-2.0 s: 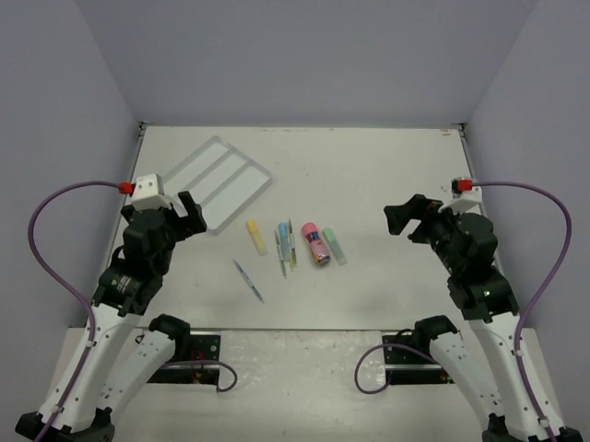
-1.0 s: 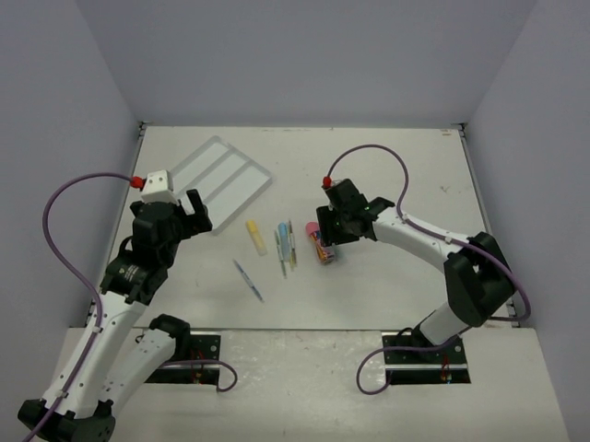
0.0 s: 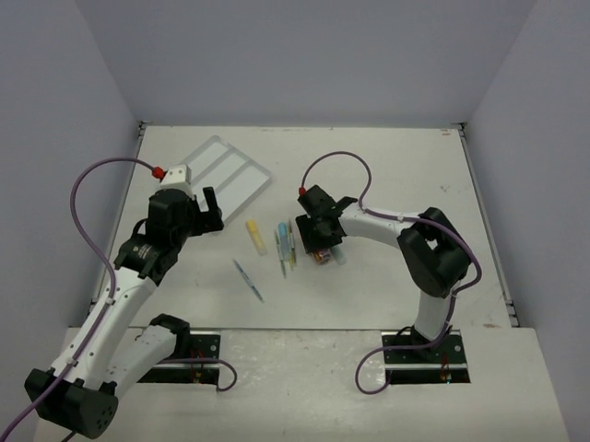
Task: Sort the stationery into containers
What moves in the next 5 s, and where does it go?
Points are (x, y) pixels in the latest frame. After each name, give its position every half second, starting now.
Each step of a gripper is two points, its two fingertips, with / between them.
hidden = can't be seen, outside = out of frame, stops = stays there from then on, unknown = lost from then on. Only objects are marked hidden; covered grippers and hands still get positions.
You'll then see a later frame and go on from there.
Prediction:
pink-capped tube of markers: (315, 243) (299, 231) (287, 230) (260, 158) (198, 144) hidden hidden (202, 157) stops
green highlighter: (335, 246) (335, 246) (335, 246) (335, 246) (335, 246) (335, 246) (335, 246) (335, 246) (300, 205) stops
robot's left gripper: (185, 216)/(219, 211) (251, 204)/(270, 212) (283, 214)/(288, 227) (264, 153)/(277, 153) (187, 126)/(199, 132) (199, 147)/(211, 155) (194, 134)/(224, 139) (229, 165)/(256, 165) (296, 205)/(308, 213) (303, 201)/(309, 206) (300, 186)/(305, 187)
robot's right gripper: (309, 252)/(325, 247) (297, 242)/(308, 236) (285, 241)/(288, 230) (296, 224)/(315, 211) (317, 224)/(343, 219) (313, 226)/(340, 221) (326, 239)/(346, 236) (336, 250)/(338, 250) (299, 215)/(302, 213) (300, 214)/(303, 212) (295, 222)/(298, 220)

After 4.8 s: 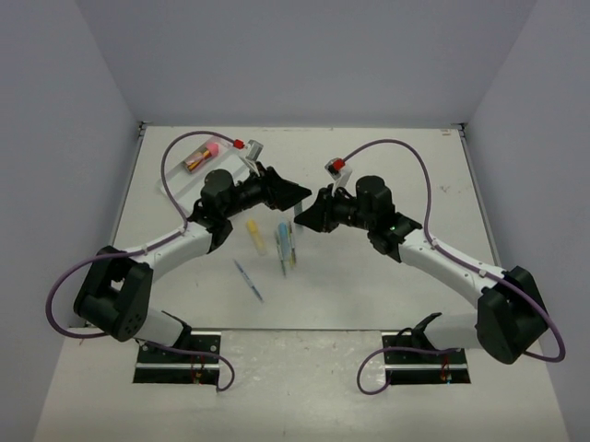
green highlighter: (299, 208) (297, 203) hidden (215, 182) (215, 182) (215, 182) (215, 182) (215, 182) hidden (209, 180) hidden
blue highlighter: (285, 241) (285, 241) (285, 241) (285, 241) (285, 241) (285, 241) (286, 241) (288, 240) (290, 228) (291, 212) (292, 203)
yellow pen: (290, 248) (290, 248) (290, 248) (290, 248) (290, 248) (295, 247) (318, 244) (343, 239) (366, 235) hidden hidden
dark gray pen: (292, 242) (292, 242) (292, 242) (292, 242) (292, 242) (297, 242) (321, 238) (347, 234) hidden hidden hidden
robot's left gripper: (299, 186)/(310, 191) (305, 184)/(308, 185) (241, 110)/(246, 111) (225, 157)/(233, 163) (204, 135)/(235, 142) (207, 160)/(240, 157) (205, 155)/(238, 154) (208, 160)/(240, 159) (220, 168)/(249, 168) (263, 181)/(279, 187) (293, 194)/(297, 199)
robot's right gripper: (297, 218)/(299, 216) (294, 221)/(302, 217) (311, 213)/(338, 208) (302, 222)/(327, 216) (277, 227)/(286, 224) (283, 238)/(289, 236) (284, 243)/(289, 242) (284, 242)/(287, 241) (287, 231)/(291, 230) (296, 217)/(299, 217) (288, 211)/(290, 210)

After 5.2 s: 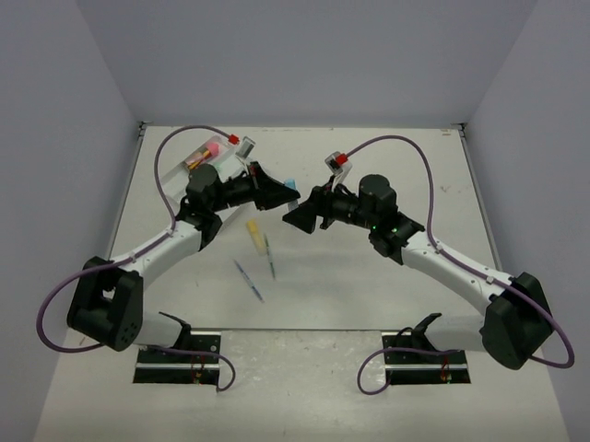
blue highlighter: (292, 201) hidden hidden hidden (207, 179) (207, 179) (207, 179) (207, 179) (207, 179) hidden hidden
yellow highlighter: (256, 238) (256, 238) (256, 238) (256, 238) (257, 238) (257, 238) (257, 238) (259, 237) (250, 213) hidden hidden
robot's left gripper: (297, 191)/(298, 192) (222, 127)/(227, 129) (207, 155)/(220, 162) (207, 153)/(237, 159) (249, 212)/(263, 209) (250, 220)/(262, 215) (246, 223)/(260, 217) (248, 227)/(255, 224) (246, 210)/(252, 210) (202, 136)/(207, 139) (211, 153)/(217, 157)
robot's right gripper: (284, 216)/(297, 207) (319, 207)/(347, 203) (314, 216)/(340, 210) (315, 218)/(341, 213) (315, 221)/(342, 215) (315, 222)/(341, 217) (314, 224)/(340, 219) (313, 226)/(339, 220) (313, 226)/(339, 220) (312, 226)/(338, 221) (306, 228)/(331, 222)

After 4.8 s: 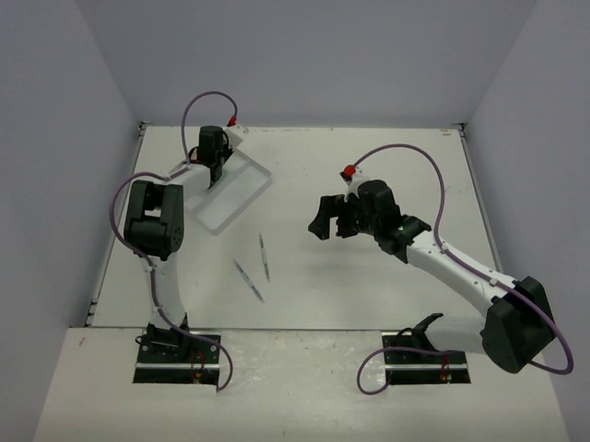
green pen: (264, 257) (268, 256) (268, 256) (278, 254) (282, 235) (239, 168) (243, 191) (225, 198) stops
blue pen: (248, 280) (248, 280) (248, 280) (248, 280) (248, 280) (248, 280) (248, 280) (248, 280) (248, 280) (254, 277) (270, 203)
robot's left gripper: (209, 153)/(214, 156) (211, 157)/(227, 169) (189, 152)/(220, 143) (194, 186)/(223, 175) (179, 181)/(211, 175) (180, 209)/(213, 205) (179, 212)/(212, 208) (168, 210)/(201, 200) (158, 207)/(192, 196) (158, 208)/(192, 197) (159, 213)/(193, 202)
robot's right gripper: (310, 227)/(335, 222) (277, 233)/(303, 225) (267, 253)/(285, 247) (276, 251)/(280, 250) (282, 245)/(282, 245) (244, 165)/(244, 166) (239, 185)/(246, 190) (242, 196)/(257, 196) (242, 274)/(252, 268) (253, 271)/(254, 271) (275, 204)/(276, 204)

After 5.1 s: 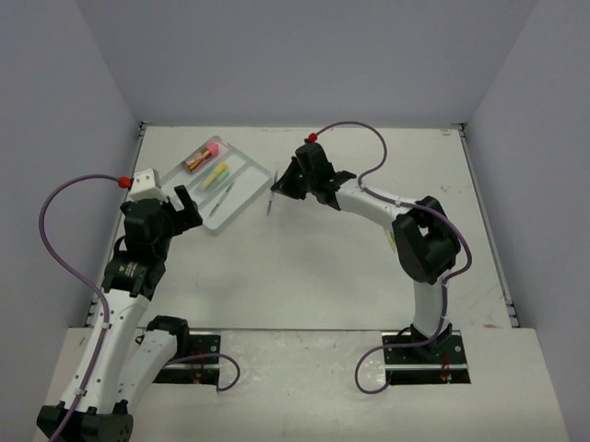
blue pen: (272, 192) (231, 180) (235, 196) (238, 205) stops
robot's left gripper: (159, 213)/(194, 203) (159, 214)/(193, 204) (160, 214)/(194, 204) (169, 214)/(203, 206) (169, 213)/(203, 206) (169, 213)/(203, 206) (171, 213)/(204, 206) (251, 209)/(281, 208) (362, 211)/(389, 212) (368, 218)/(387, 222) (368, 218)/(380, 221)
robot's right gripper: (272, 189)/(272, 189) (234, 171)/(238, 174) (271, 183)/(281, 187) (378, 210)/(386, 210) (380, 217)/(386, 217) (381, 218)/(387, 217) (389, 210)/(394, 210) (397, 186)/(418, 191) (421, 181)/(454, 198) (411, 185)/(443, 200) (407, 185)/(438, 199)

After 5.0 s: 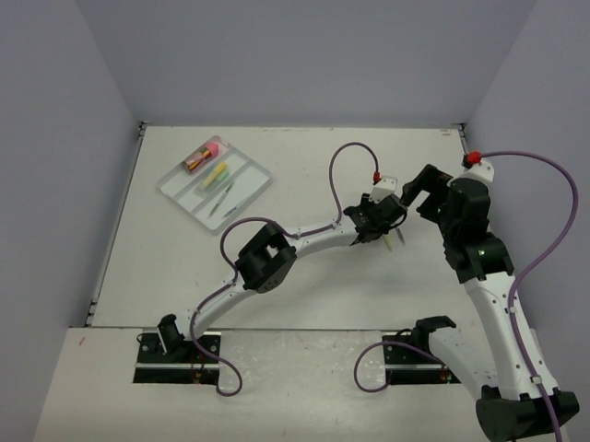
yellow pen: (383, 230) hidden hidden (231, 188) stops
dark gray pen: (396, 225) (403, 222) (399, 224) (397, 223) (400, 222) (401, 222) (398, 221) (383, 205) (260, 165) (238, 177) (240, 191)
robot's left gripper: (367, 218)/(381, 221) (357, 220)/(357, 220) (284, 159)/(284, 159) (242, 170)/(242, 170) (232, 174)/(254, 186) (204, 119)/(240, 125) (211, 147)/(244, 153) (185, 146)/(223, 152) (170, 194)/(207, 194) (168, 211)/(204, 208) (165, 211)/(201, 207)
robot's right gripper: (407, 185)/(438, 199) (405, 185)/(437, 198) (384, 195)/(413, 202) (378, 201)/(407, 205) (385, 203)/(410, 204) (396, 214)/(410, 214) (394, 223)/(404, 223) (388, 212)/(388, 212) (257, 160)/(257, 161) (243, 172)/(243, 173) (235, 171)/(245, 181)

